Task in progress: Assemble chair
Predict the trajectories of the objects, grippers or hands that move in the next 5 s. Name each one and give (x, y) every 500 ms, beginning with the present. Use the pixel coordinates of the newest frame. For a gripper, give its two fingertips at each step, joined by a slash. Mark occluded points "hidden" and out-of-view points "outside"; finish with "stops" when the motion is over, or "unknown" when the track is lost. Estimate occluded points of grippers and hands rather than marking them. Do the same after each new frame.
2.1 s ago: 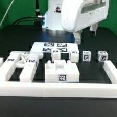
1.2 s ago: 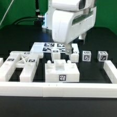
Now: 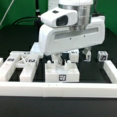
white chair seat: (62, 71) (62, 71) (62, 71) (62, 71) (64, 72) (68, 73) (73, 74) (82, 75) (91, 76) stops
gripper: (64, 65)/(82, 60) (65, 64)/(86, 61) (62, 71)/(83, 70) (66, 73)/(79, 72) (72, 73)/(73, 72) (72, 73)/(73, 72) (89, 77)/(90, 77) (100, 80)/(101, 80) (106, 80)/(107, 80) (106, 80)/(107, 80) (91, 73)/(112, 71)

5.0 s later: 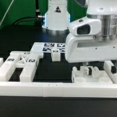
gripper: (91, 73)/(112, 71) (76, 53)/(96, 51) (76, 54)/(97, 52) (65, 55)/(84, 53) (64, 53)/(83, 52) (63, 51)/(81, 51) (65, 53)/(83, 52) (65, 58)/(82, 57) (65, 59)/(82, 58) (68, 59)/(79, 58) (70, 58)/(78, 57)

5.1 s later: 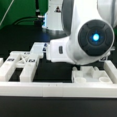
white chair leg: hidden hidden (77, 44) (78, 44) (81, 48) (91, 50) (102, 52) (103, 55) (105, 61) (111, 63) (110, 64)
gripper: (70, 56)/(78, 55) (71, 44)/(80, 43) (72, 46)/(81, 45) (73, 45)/(83, 44) (78, 41)/(88, 41) (82, 42)/(93, 41) (99, 44)/(109, 43) (98, 48)/(109, 47) (99, 53)/(111, 52) (109, 54)/outside (105, 54)/(115, 54)

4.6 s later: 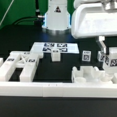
white chair leg: (112, 63) (110, 64) (108, 66) (108, 68) stops
gripper: (108, 54)/outside (104, 55)/(115, 54) (104, 58)/(114, 57) (106, 59)/(116, 59) (99, 59)/outside (96, 54)/outside (95, 54)/outside (93, 57)/outside (98, 62)/outside (104, 62)/(114, 61) (104, 62)/(115, 61)

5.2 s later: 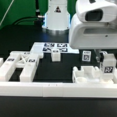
white chair seat: (93, 76) (94, 76) (96, 76) (98, 76) stops
white chair leg: (108, 68) (108, 68) (110, 68) (113, 68) (113, 68) (113, 68) (113, 68) (113, 68) (113, 68) (113, 68) (112, 68)
gripper: (102, 60)/(114, 60) (105, 58)/(116, 61) (108, 58)/outside (112, 57)/outside (111, 55)/outside (106, 55)/outside (105, 57)/outside (102, 60)/outside (107, 61)/outside (108, 61)/outside (109, 60)/outside

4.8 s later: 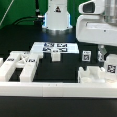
gripper: (109, 60)/outside (112, 60)/outside (111, 58)/outside (108, 59)/outside (104, 60)/outside (104, 62)/outside (110, 62)/outside (108, 62)/outside (108, 61)/outside (109, 61)/(112, 64) (108, 59)/outside

